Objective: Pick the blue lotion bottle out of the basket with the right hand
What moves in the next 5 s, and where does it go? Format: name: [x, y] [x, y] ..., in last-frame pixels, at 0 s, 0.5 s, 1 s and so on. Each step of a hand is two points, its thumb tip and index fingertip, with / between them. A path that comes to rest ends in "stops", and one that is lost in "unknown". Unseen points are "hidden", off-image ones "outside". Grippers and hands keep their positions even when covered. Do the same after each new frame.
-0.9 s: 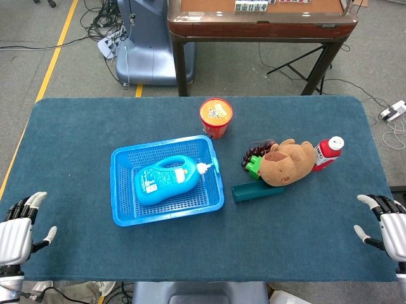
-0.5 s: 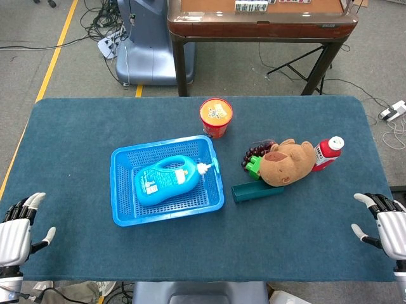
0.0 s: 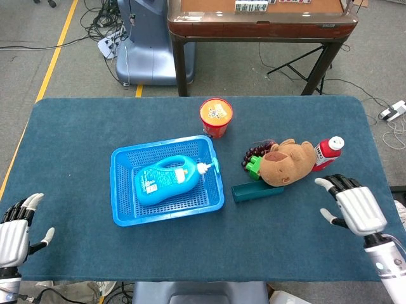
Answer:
blue lotion pump bottle: [171, 179] [171, 179] [171, 179] [171, 179] [170, 179] [168, 177] [195, 162] [232, 127] [275, 120] [278, 128] [266, 125]
left robot hand: [53, 229]/[43, 194] [48, 232]/[37, 198] [43, 234]/[31, 200] [40, 235]/[27, 201] [39, 235]/[26, 201] [38, 236]/[25, 202] [39, 235]/[27, 202] [43, 233]/[32, 200] stops
right robot hand: [322, 210]/[316, 181] [262, 195]/[244, 167] [227, 186]/[209, 159] [207, 178]/[191, 153] [204, 175]/[192, 154] [200, 173]/[188, 153] [216, 157]/[207, 134] [263, 139]/[256, 110] [285, 127]/[285, 104] [293, 141]/[286, 116] [323, 171]/[319, 145]

